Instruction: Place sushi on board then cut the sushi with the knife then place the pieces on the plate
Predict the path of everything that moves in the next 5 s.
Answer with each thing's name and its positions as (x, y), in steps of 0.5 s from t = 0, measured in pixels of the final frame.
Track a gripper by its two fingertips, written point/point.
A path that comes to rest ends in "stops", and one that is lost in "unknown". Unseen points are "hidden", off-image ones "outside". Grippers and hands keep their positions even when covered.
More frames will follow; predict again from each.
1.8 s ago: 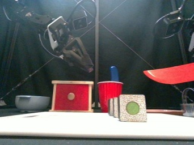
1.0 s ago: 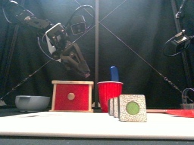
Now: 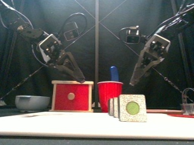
sushi piece with red centre: (115, 107) (115, 107) (115, 107) (116, 107) (137, 87) hidden hidden hidden hidden hidden hidden
sushi piece with green centre: (118, 107) (118, 107) (118, 107) (118, 107) (118, 107) (118, 107) (118, 107) (118, 107) (118, 107) (120, 105) (132, 99)
left gripper: (83, 81)/(81, 82) (81, 84)/(79, 84) (81, 84)/(79, 84) (80, 84)/(79, 85) (80, 84)/(79, 85) (80, 84)/(78, 85) (80, 85)/(78, 85) (80, 85)/(78, 85) (79, 86)/(77, 87) (78, 87)/(76, 88) (78, 88)/(76, 88)
right gripper: (132, 84)/(133, 85) (120, 95)/(119, 97) (120, 105)/(119, 105) (121, 107)/(120, 107) (137, 90)/(136, 90) (134, 89)/(133, 90) (131, 89)/(130, 89) (128, 88)/(128, 89) (124, 99)/(123, 99) (122, 105)/(120, 105) (133, 100)/(132, 100)

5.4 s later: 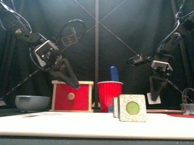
sushi piece with green centre: (154, 98) (154, 105) (153, 108) stops
sushi piece with red centre: (124, 107) (124, 107) (124, 107) (124, 107) (124, 107) (128, 101) (137, 92) (147, 99) (149, 103) (150, 106) (150, 106)
right gripper: (154, 100)/(153, 100) (154, 106)/(152, 106) (146, 97)/(144, 98) (134, 91)/(132, 92) (129, 101)/(126, 102) (132, 103)/(129, 102) (139, 94)/(139, 94) (149, 100)/(148, 100) (149, 99)/(148, 99) (147, 93)/(146, 94) (141, 76)/(134, 84)

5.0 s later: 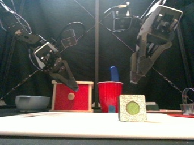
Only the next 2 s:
sushi piece with green centre: (132, 108) (132, 108) (131, 107) (139, 99) (153, 86)
right gripper: (140, 75)/(133, 83) (137, 91)/(131, 94) (134, 107)/(130, 105) (140, 104)/(137, 102) (153, 89)/(152, 88)

